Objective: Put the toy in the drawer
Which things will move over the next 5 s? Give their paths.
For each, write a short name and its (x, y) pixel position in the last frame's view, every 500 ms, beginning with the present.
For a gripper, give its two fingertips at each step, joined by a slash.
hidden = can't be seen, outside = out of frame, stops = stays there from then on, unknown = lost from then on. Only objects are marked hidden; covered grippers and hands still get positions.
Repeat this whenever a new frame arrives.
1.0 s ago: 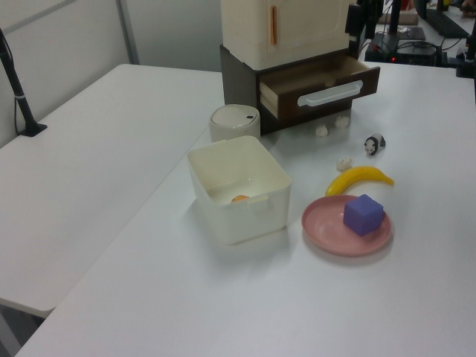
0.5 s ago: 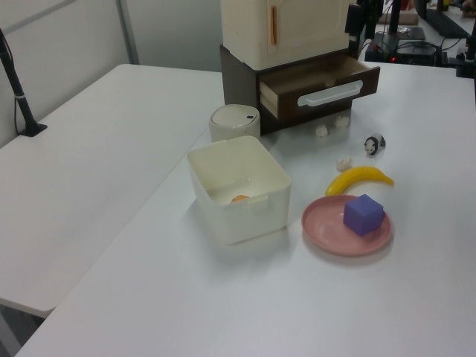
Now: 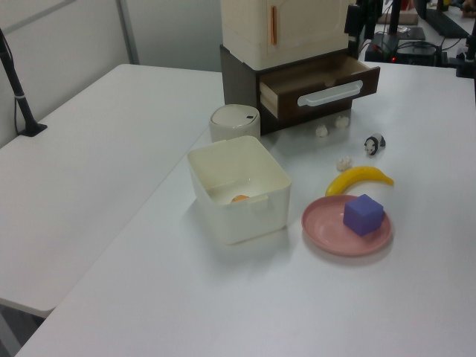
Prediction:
black and white panda toy: (375, 144) (375, 144) (375, 144) (375, 144) (375, 144) (375, 144) (376, 143) (376, 144) (372, 135) (364, 114) (354, 70)
gripper: (368, 39)/(353, 51) (367, 40)/(353, 51) (384, 47)/(380, 62) (385, 76)/(382, 92) (381, 112)/(376, 132) (378, 123)/(369, 145) (381, 131)/(371, 153) (380, 135)/(371, 156) (378, 130)/(369, 150) (370, 107)/(358, 126) (354, 63)/(339, 76)

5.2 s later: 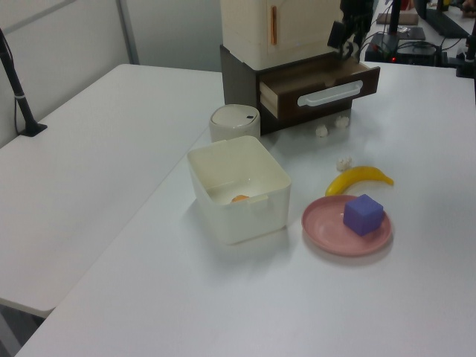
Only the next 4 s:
black and white panda toy: (349, 50) (335, 36) (330, 64) (342, 79) (336, 84) stops
gripper: (355, 50)/(337, 60) (348, 38)/(325, 42) (345, 40)/(321, 44) (345, 39)/(321, 42) (356, 46)/(332, 52) (373, 36)/(351, 45) (365, 33)/(352, 44) (366, 37)/(350, 48) (367, 38)/(348, 48)

